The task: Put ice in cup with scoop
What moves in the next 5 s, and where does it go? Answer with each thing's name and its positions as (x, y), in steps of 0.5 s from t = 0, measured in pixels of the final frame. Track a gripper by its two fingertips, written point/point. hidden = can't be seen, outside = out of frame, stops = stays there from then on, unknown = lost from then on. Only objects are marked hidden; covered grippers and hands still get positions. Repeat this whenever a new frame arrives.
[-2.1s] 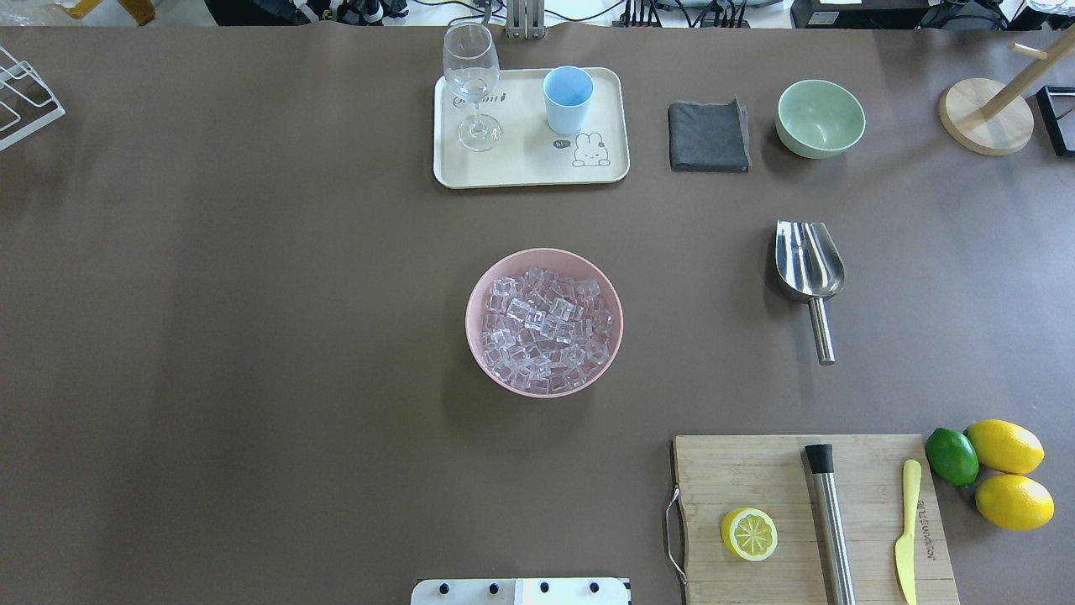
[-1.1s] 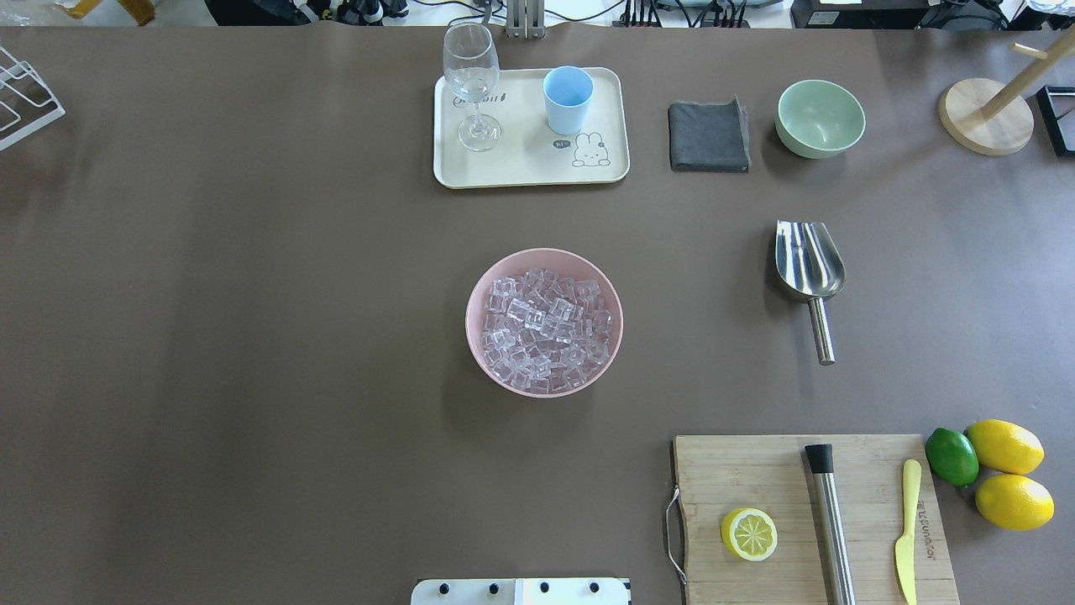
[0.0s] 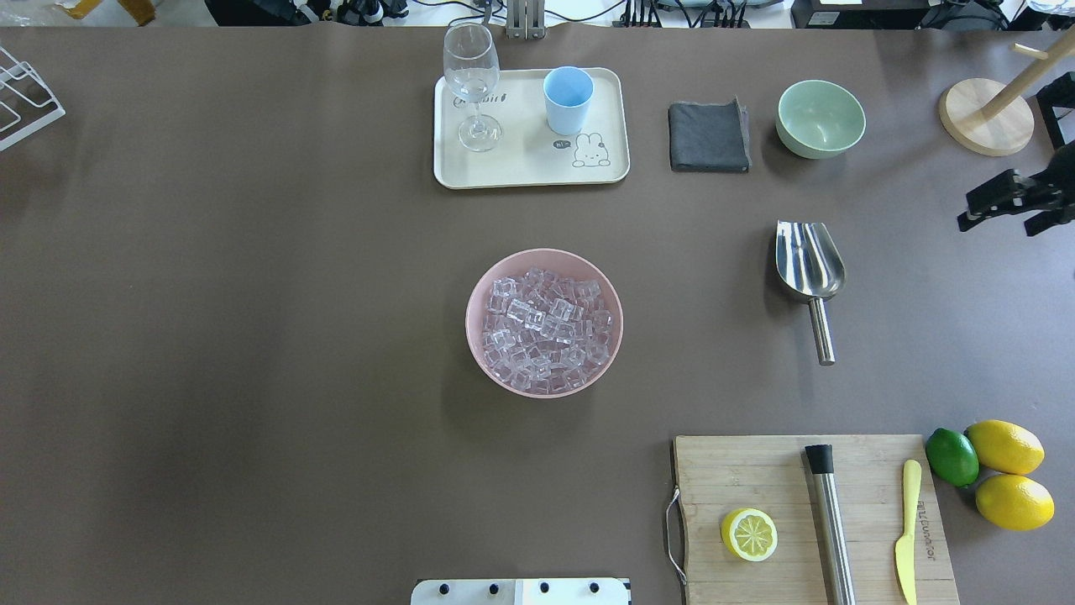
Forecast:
metal ice scoop: (811, 277) (811, 277) (811, 277) (811, 277) (811, 277) (814, 276) (813, 264) (801, 241) (789, 217) (761, 223) (735, 252)
robot's left gripper: outside outside outside/(22, 254) (153, 252)/(183, 286) (309, 302)/(324, 354) (395, 323)/(403, 381) (429, 300)/(428, 358) (461, 275)/(457, 333) (470, 276)/(466, 333) (479, 282)/(475, 339) (492, 288)/(486, 345)
robot's right gripper: (983, 229)/(1048, 232) (846, 259)/(909, 267) (791, 318)/(853, 327) (788, 329)/(851, 337) (787, 342)/(847, 348) (796, 346)/(833, 350) (809, 338)/(823, 340) (798, 309)/(813, 310) (800, 296)/(814, 295) (786, 292)/(800, 284) (807, 302)/(815, 287)

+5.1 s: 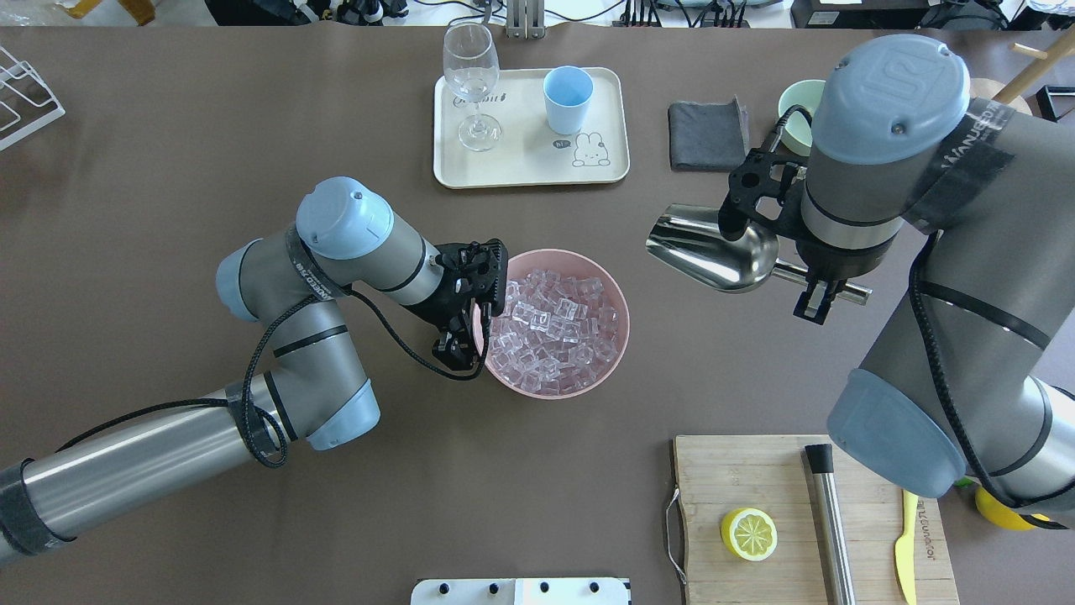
metal ice scoop: (732, 255) (721, 279) (691, 295) (662, 304) (644, 304) (627, 306) (607, 308) (584, 309) (567, 308) (556, 305) (551, 301)
pink bowl of ice: (551, 324) (551, 324) (551, 324) (551, 324) (551, 324) (551, 324) (550, 324) (549, 324) (544, 320) (534, 316) (527, 314)
robot's left gripper: (492, 288)/(487, 346) (494, 290)/(489, 348) (493, 291)/(488, 349) (493, 291)/(488, 349) (493, 291)/(488, 349) (493, 291)/(487, 349) (492, 291)/(487, 349) (492, 291)/(487, 348) (490, 291)/(485, 349) (468, 286)/(462, 343) (455, 287)/(449, 344)
robot's right gripper: (810, 303)/(818, 287) (828, 302)/(831, 284) (779, 300)/(780, 283) (752, 313)/(753, 296) (738, 310)/(740, 294) (727, 312)/(729, 296) (702, 315)/(704, 299) (680, 321)/(681, 306) (657, 322)/(659, 307) (642, 325)/(645, 310) (644, 328)/(648, 313)

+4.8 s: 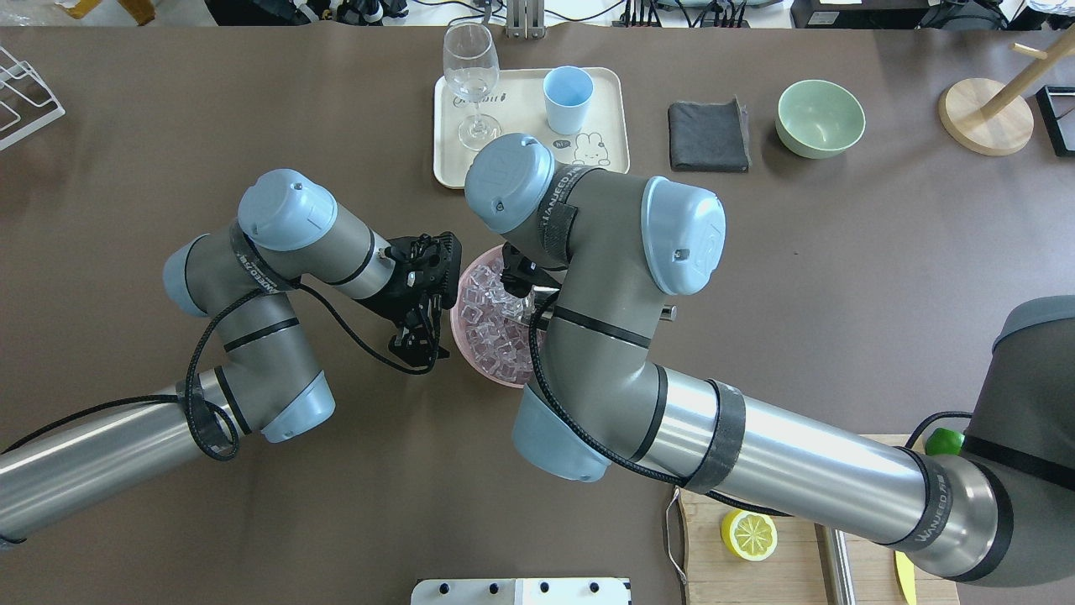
metal ice scoop: (553, 302) (549, 299) (547, 295) (545, 286) (545, 273) (567, 254) (632, 192) (690, 139) (725, 116) (685, 97) (643, 90)
robot's left gripper: (457, 287)/(451, 344) (460, 284)/(454, 342) (471, 280)/(466, 339) (472, 278)/(467, 337) (471, 278)/(467, 338) (471, 279)/(466, 338) (468, 275)/(464, 334) (422, 246)/(417, 305) (286, 202)/(293, 253) (164, 168)/(188, 207) (54, 150)/(90, 179)
robot's right gripper: (641, 326)/(644, 311) (643, 328)/(648, 313) (630, 329)/(636, 315) (624, 329)/(631, 315) (609, 324)/(617, 310) (626, 325)/(635, 312) (678, 270)/(689, 258) (735, 217)/(748, 208) (748, 190)/(762, 184) (709, 165)/(723, 159) (665, 145)/(679, 140)

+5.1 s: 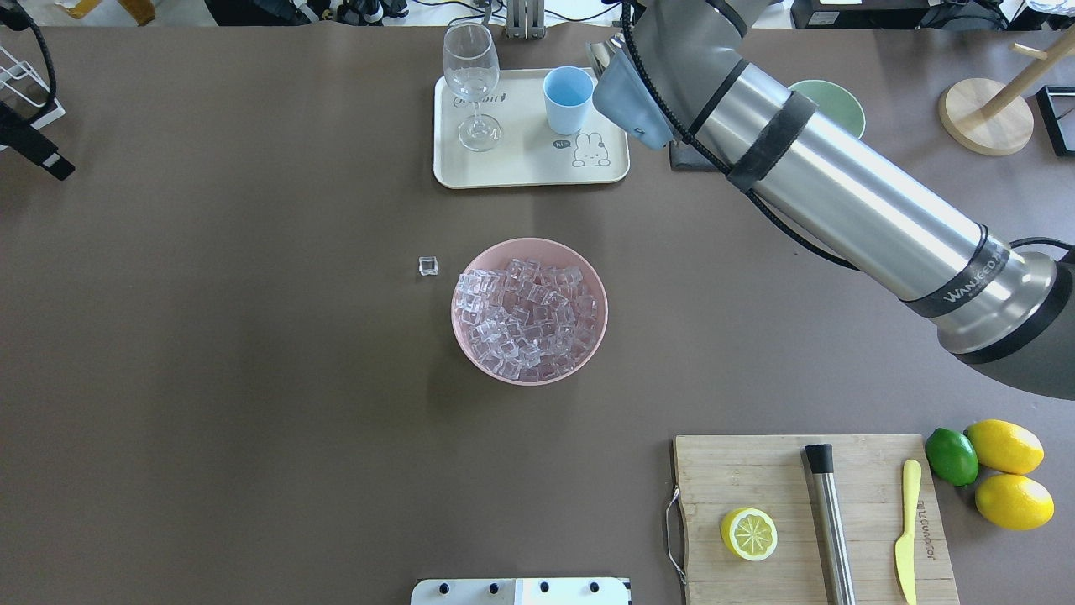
metal ice scoop: (638, 89) (618, 98) (609, 101) (606, 100) (601, 95) (609, 78) (678, 60) (780, 77) (858, 153) (844, 250) (815, 289)
robot's left gripper: (40, 148)/(78, 176) outside outside outside outside outside outside outside outside stops
robot's right gripper: (660, 145)/(674, 140) (640, 164)/(655, 160) (633, 168)/(648, 163) (625, 163)/(640, 158) (622, 159)/(637, 154) (621, 147)/(637, 142) (688, 102)/(704, 98) (794, 141)/(811, 137) (866, 228)/(884, 226) (853, 323)/(870, 323) (813, 372)/(829, 372)

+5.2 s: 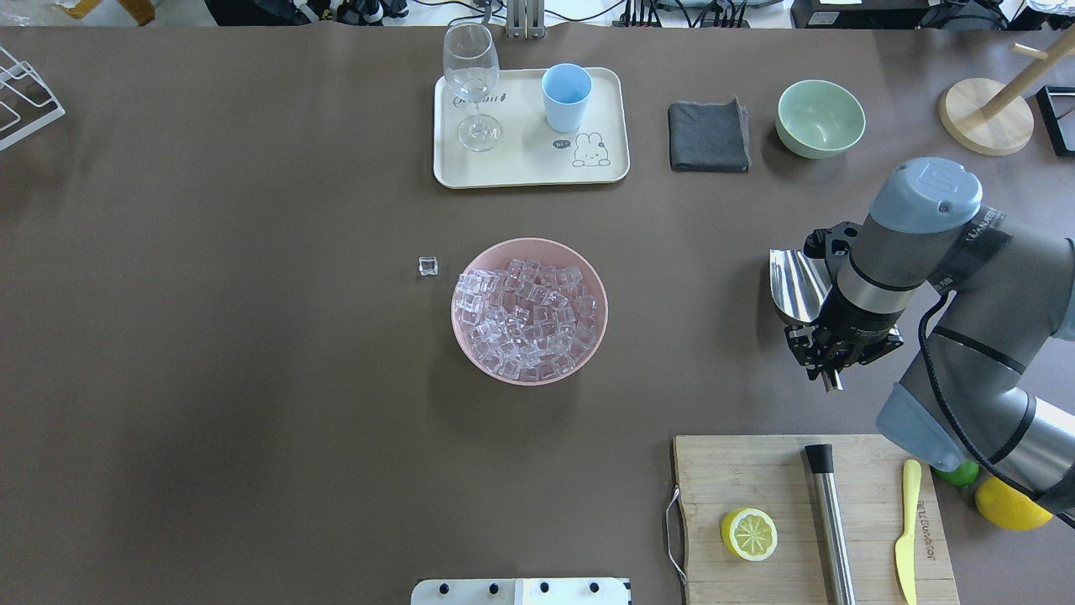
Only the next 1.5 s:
robot's right gripper: (810, 378)/(825, 378) (808, 383)/(824, 382) (793, 367)/(837, 367) (848, 252)/(922, 260)

